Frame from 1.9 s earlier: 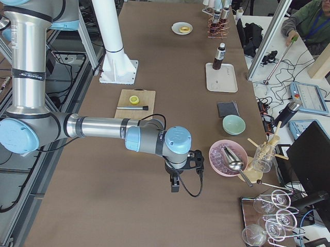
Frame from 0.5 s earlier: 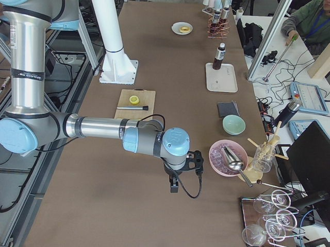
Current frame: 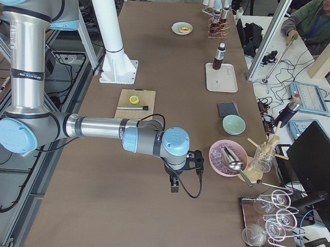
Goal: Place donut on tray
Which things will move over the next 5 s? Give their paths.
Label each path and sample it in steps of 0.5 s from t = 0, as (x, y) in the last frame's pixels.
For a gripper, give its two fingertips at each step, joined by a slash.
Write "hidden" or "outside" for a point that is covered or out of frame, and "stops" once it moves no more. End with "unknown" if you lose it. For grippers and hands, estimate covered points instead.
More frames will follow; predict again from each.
white plate: (182, 28) (182, 28) (182, 28) (182, 28) (182, 28) (182, 29) (182, 29) (185, 29) (185, 32) (180, 44) (174, 57)
glazed donut: (185, 29) (185, 29) (185, 29) (185, 29) (185, 29) (184, 30) (185, 31) (188, 30) (188, 33) (183, 46) (177, 59)
robot's left gripper: outside outside (188, 11)/(187, 13) (186, 20)/(184, 22) (184, 23)/(183, 24) (183, 24)/(183, 24) (184, 23)/(184, 23) (186, 22)/(186, 22) (187, 24)/(187, 24) (184, 37)/(184, 37) (174, 51)/(174, 51)
robot's right gripper: (173, 167)/(174, 187) (174, 166)/(175, 186) (174, 166)/(175, 186) (173, 167)/(174, 187) (173, 166)/(174, 186) (174, 166)/(175, 186) (175, 164)/(176, 184) (179, 152)/(182, 172) (183, 137)/(185, 156) (188, 114)/(188, 130) (188, 96)/(186, 111)

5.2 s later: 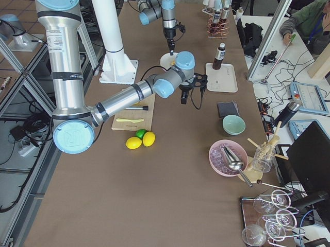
white plate: (172, 62) hidden hidden hidden (174, 71) (174, 71) (176, 72) (184, 73) (202, 73) (220, 74) (224, 76)
glazed donut: (175, 64) hidden hidden hidden (176, 75) (176, 75) (178, 76) (186, 77) (204, 76) (221, 76) (225, 78)
robot's left gripper: (171, 55)/(172, 55) (168, 60)/(168, 61) (167, 61)/(167, 61) (167, 61)/(168, 61) (167, 61)/(168, 61) (167, 61)/(167, 61) (169, 52)/(169, 54) (174, 34)/(174, 36) (178, 26)/(177, 29) (184, 17)/(181, 19) (184, 15)/(182, 18)
robot's right gripper: (187, 88)/(185, 102) (182, 81)/(179, 91) (176, 78)/(174, 86) (171, 78)/(170, 85) (170, 80)/(169, 83) (169, 81)/(169, 81) (169, 82)/(169, 82) (177, 86)/(177, 86) (202, 85)/(201, 85) (214, 79)/(214, 79) (214, 80)/(213, 80)

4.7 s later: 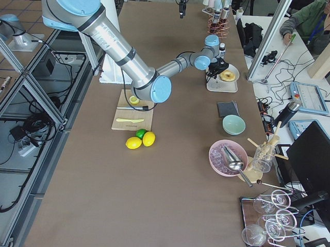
robot's left gripper: (184, 16)/(182, 18) (184, 15)/(182, 18) (184, 15)/(182, 17) (188, 8)/(185, 12) outside/(191, 2) outside outside/(187, 0) outside/(185, 1) stops
robot's right gripper: (215, 79)/(215, 79) (213, 79)/(212, 80) (213, 76)/(208, 81) (215, 84)/(208, 93) (206, 109)/(204, 120) (193, 146)/(196, 161) (182, 160)/(184, 178) (178, 159)/(179, 177) stops

